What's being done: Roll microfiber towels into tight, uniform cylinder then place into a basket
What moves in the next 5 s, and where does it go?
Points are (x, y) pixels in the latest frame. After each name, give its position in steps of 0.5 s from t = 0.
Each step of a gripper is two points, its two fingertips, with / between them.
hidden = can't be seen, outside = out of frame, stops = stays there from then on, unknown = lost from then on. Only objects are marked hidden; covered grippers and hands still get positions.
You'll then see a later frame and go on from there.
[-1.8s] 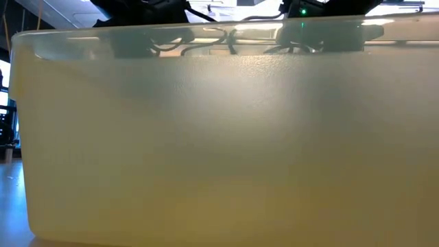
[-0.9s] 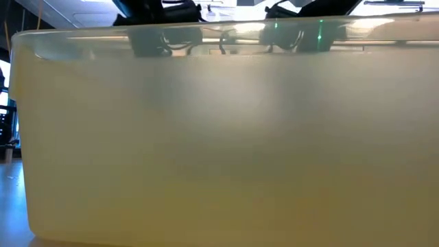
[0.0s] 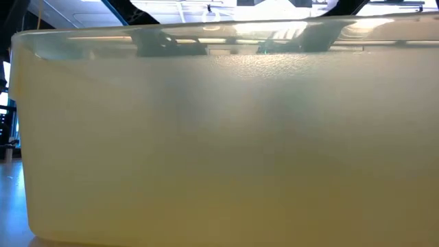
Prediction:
right gripper: (264, 158)/(281, 158) (266, 158)/(276, 158) (266, 158)/(276, 158) (266, 158)/(276, 158) (266, 158)/(276, 158) (265, 158)/(275, 158) stops

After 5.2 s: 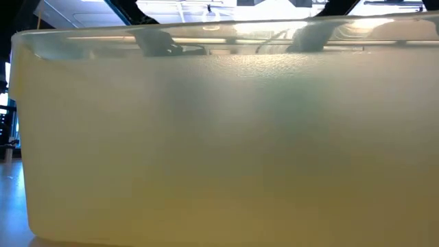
left gripper: (184, 158)/(194, 158) (185, 158)/(198, 158) (189, 152)/(202, 152) (189, 154)/(203, 154) (193, 156)/(206, 156) (187, 141)/(204, 141) (153, 115)/(174, 115) (121, 110)/(142, 110) (129, 121)/(150, 121) (144, 132)/(165, 132) (159, 143)/(179, 143)
right gripper: (264, 158)/(274, 158) (261, 158)/(273, 158) (257, 156)/(271, 156) (256, 156)/(270, 156) (257, 157)/(271, 157) (270, 142)/(286, 142) (309, 116)/(329, 116) (340, 114)/(360, 114) (335, 124)/(356, 124) (324, 136)/(345, 136) (313, 147)/(334, 147)

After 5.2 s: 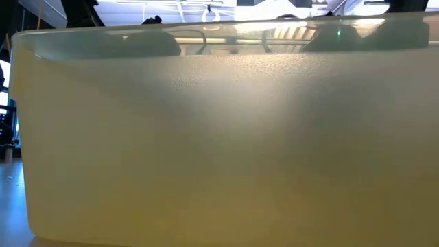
left gripper: (165, 148)/(185, 148) (170, 149)/(188, 149) (175, 151)/(190, 151) (178, 152)/(192, 152) (179, 153)/(192, 153) (180, 154)/(192, 154) stops
right gripper: (309, 151)/(329, 151) (307, 151)/(325, 151) (306, 152)/(321, 152) (305, 152)/(319, 152) (304, 153)/(317, 153) (296, 154)/(308, 154) (288, 155)/(299, 155) (281, 156)/(292, 156) stops

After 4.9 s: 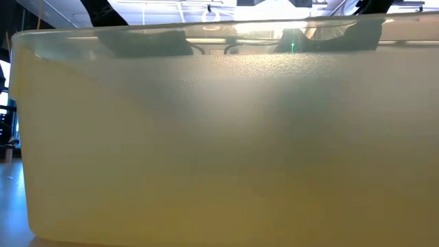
left gripper: (182, 156)/(192, 156) (182, 154)/(192, 154) (182, 152)/(192, 152) (182, 152)/(192, 152) (182, 154)/(192, 154) (182, 154)/(192, 154) (182, 154)/(192, 154) (179, 143)/(192, 143) (184, 153)/(196, 153) stops
right gripper: (278, 156)/(288, 156) (278, 156)/(288, 156) (278, 156)/(288, 156) (276, 156)/(287, 156) (273, 156)/(284, 156) (265, 158)/(276, 158) (261, 159)/(271, 159) (261, 159)/(271, 159) (261, 159)/(271, 159) (263, 158)/(275, 158) (265, 157)/(277, 157)

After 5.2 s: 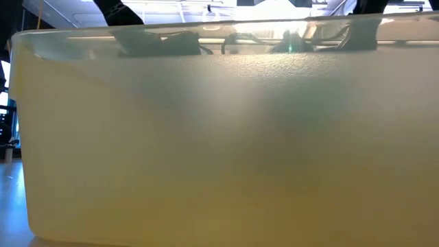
left gripper: (185, 156)/(198, 156) (185, 156)/(198, 156) (179, 150)/(194, 150) (174, 143)/(190, 143) (160, 125)/(178, 125) (156, 123)/(174, 123) (168, 139)/(185, 139) (181, 153)/(197, 153) (183, 154)/(195, 154) (182, 156)/(193, 156) (182, 156)/(192, 156)
right gripper: (266, 156)/(278, 156) (264, 158)/(276, 158) (260, 157)/(272, 157) (256, 157)/(268, 157) (247, 157)/(259, 157) (244, 158)/(255, 158) (244, 158)/(255, 158) (244, 158)/(255, 158) (244, 158)/(255, 158) (242, 157)/(254, 157) (239, 156)/(252, 156)

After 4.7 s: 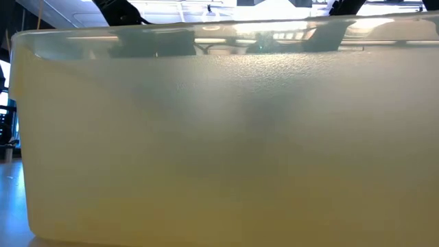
right gripper: (241, 156)/(254, 156) (238, 156)/(250, 156) (235, 156)/(247, 156) (231, 156)/(244, 156) (228, 157)/(240, 157) (227, 158)/(239, 158) (228, 158)/(240, 158) (230, 156)/(241, 156) (230, 156)/(241, 156) (233, 148)/(246, 148) (230, 152)/(241, 152)

